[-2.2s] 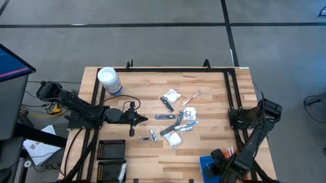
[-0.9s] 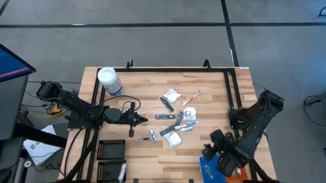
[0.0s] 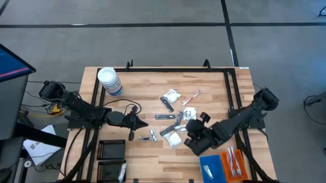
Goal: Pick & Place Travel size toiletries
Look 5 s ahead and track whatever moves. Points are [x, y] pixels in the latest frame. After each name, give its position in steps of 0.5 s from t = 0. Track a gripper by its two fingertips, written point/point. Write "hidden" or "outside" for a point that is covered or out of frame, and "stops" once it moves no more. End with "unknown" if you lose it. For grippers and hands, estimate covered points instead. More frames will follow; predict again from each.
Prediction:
robot's right gripper: [186, 127]/[188, 123] [176, 111]/[178, 108] [171, 107]/[173, 104] [176, 116]/[177, 113] [182, 108]/[183, 107] [181, 109]/[182, 108] [180, 108]/[181, 107] [180, 115]/[182, 113] stops

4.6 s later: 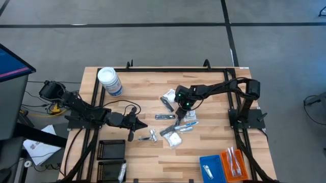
wrapped black comb: [178, 119] [178, 119] [176, 124] [175, 126] [174, 126] [174, 127] [173, 127] [172, 128] [172, 128] [174, 129] [176, 129]
wrapped blue toothbrush: [186, 125] [186, 125] [187, 126] [187, 126] [187, 126] hidden hidden hidden [189, 131] stops
wrapped silver nail clipper: [186, 130] [186, 130] [186, 130] [186, 130] [186, 130] [188, 131] [191, 133] [193, 135] stops
robot's left gripper: [148, 126]/[148, 126] [148, 126]/[148, 126] [148, 126]/[148, 126] [148, 126]/[148, 126] [148, 127]/[148, 127] [151, 129]/[151, 130] [156, 124]/[156, 125] [166, 134]/[166, 134] [169, 134]/[169, 134] [170, 138]/[170, 138] [169, 138]/[169, 138]
robot's right gripper: [178, 115]/[179, 114] [180, 115]/[181, 114] [179, 120]/[180, 118] [179, 119]/[179, 119] [177, 123]/[177, 123] [182, 135]/[182, 135] [180, 126]/[180, 126] [181, 127]/[181, 127] [181, 124]/[181, 124] [182, 124]/[182, 124] [185, 124]/[185, 124]

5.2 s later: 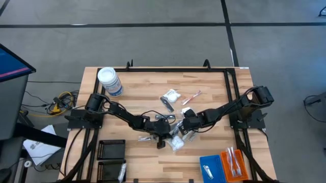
wrapped black comb: [176, 129] [177, 129] [176, 129] [176, 129] [174, 128] [173, 128] [172, 127] [170, 127] stops
wrapped black comb: [171, 132] [171, 132] [171, 132] [171, 132] [171, 132] [171, 132] [170, 131] [167, 131] [164, 131] stops
clear packet of white cotton: [176, 143] [176, 143] [176, 143] [176, 143] [176, 143] [176, 143] [176, 143] [173, 142] [168, 141] stops
robot's left gripper: [169, 138]/[169, 139] [169, 139]/[169, 139] [169, 139]/[169, 139] [169, 139]/[169, 139] [169, 137]/[169, 137] [169, 137]/[169, 137] [169, 137]/[169, 137] [169, 137]/[169, 137] [157, 124]/[157, 127] [163, 133]/[163, 133] [164, 139]/[164, 139]
robot's right gripper: [186, 127]/[186, 127] [184, 130]/[189, 126] [180, 127]/[185, 124] [178, 124]/[184, 123] [173, 125]/[178, 123] [172, 125]/[176, 123] [172, 122]/[172, 122] [172, 122]/[172, 122] [171, 123]/[171, 123] [171, 119]/[171, 119] [175, 123]/[175, 123]

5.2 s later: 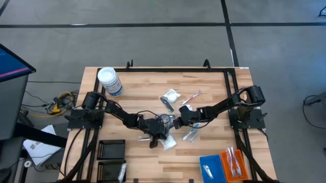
wrapped black comb: [168, 126] [168, 125] [166, 124] [164, 124] [164, 123] [163, 123] [161, 123] [166, 122] [162, 120] stops
wrapped silver nail clipper: [145, 139] [145, 139] [145, 139] [145, 139] [145, 139] [144, 139] [144, 139] [136, 139] stops
robot's left gripper: [164, 140]/[164, 140] [164, 140]/[164, 140] [164, 139]/[164, 139] [164, 139]/[164, 139] [163, 140]/[163, 140] [163, 140]/[163, 140] [161, 139]/[161, 139] [152, 125]/[152, 127] [149, 120]/[149, 125] [156, 124]/[156, 127] [159, 123]/[160, 124]
robot's right gripper: [175, 121]/[175, 121] [170, 119]/[174, 117] [168, 119]/[173, 117] [161, 121]/[166, 119] [161, 122]/[164, 121] [163, 122]/[163, 121] [163, 122]/[163, 122] [163, 118]/[163, 118] [167, 120]/[167, 120] stops

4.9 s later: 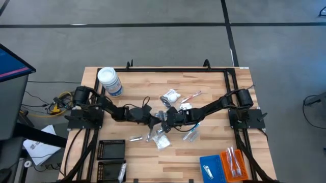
wrapped black comb: [162, 120] [161, 119] [160, 119] [159, 119] [151, 122] [137, 133] [119, 143] [113, 147] stops
wrapped black comb: [164, 130] [164, 130] [164, 130] [161, 129] [158, 128] stops
robot's left gripper: [159, 121]/[161, 123] [150, 123]/[153, 124] [160, 122]/[163, 123] [161, 122]/[162, 122] [153, 120]/[153, 120] [136, 137]/[136, 137] [115, 144]/[115, 144] [110, 147]/[110, 147] [110, 146]/[110, 148] [110, 145]/[111, 149] [122, 127]/[122, 130]
robot's right gripper: [166, 121]/[167, 120] [166, 120]/[167, 120] [165, 119]/[165, 119] [164, 119]/[164, 119] [162, 122]/[164, 119] [157, 130]/[158, 124] [155, 130]/[155, 125] [154, 126]/[155, 122] [154, 126]/[155, 122] [155, 125]/[156, 121] [159, 124]/[159, 120]

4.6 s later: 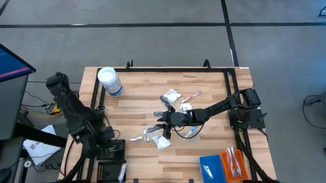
wrapped black comb: [164, 114] [164, 114] [164, 114] [164, 114] [164, 114] [164, 115] [163, 119] [164, 121] stops
wrapped black comb: [167, 103] [167, 103] [167, 103] [167, 103] [167, 103] [166, 104] [163, 109] [162, 112] [162, 113] stops
robot's left gripper: [113, 143]/[113, 146] [125, 123]/[126, 126] [147, 108]/[147, 108] [159, 107]/[159, 107] [159, 104]/[159, 104] [160, 105]/[160, 105] [160, 106]/[160, 106] [158, 104]/[158, 104] [157, 103]/[159, 109] [161, 108]/[163, 113] [162, 115]/[162, 119]
robot's right gripper: [156, 124]/[157, 120] [161, 118]/[162, 114] [167, 108]/[169, 105] [170, 108]/[172, 105] [168, 104]/[169, 103] [168, 108]/[168, 108] [168, 116]/[168, 116] [169, 118]/[169, 118] [172, 117]/[172, 117] stops

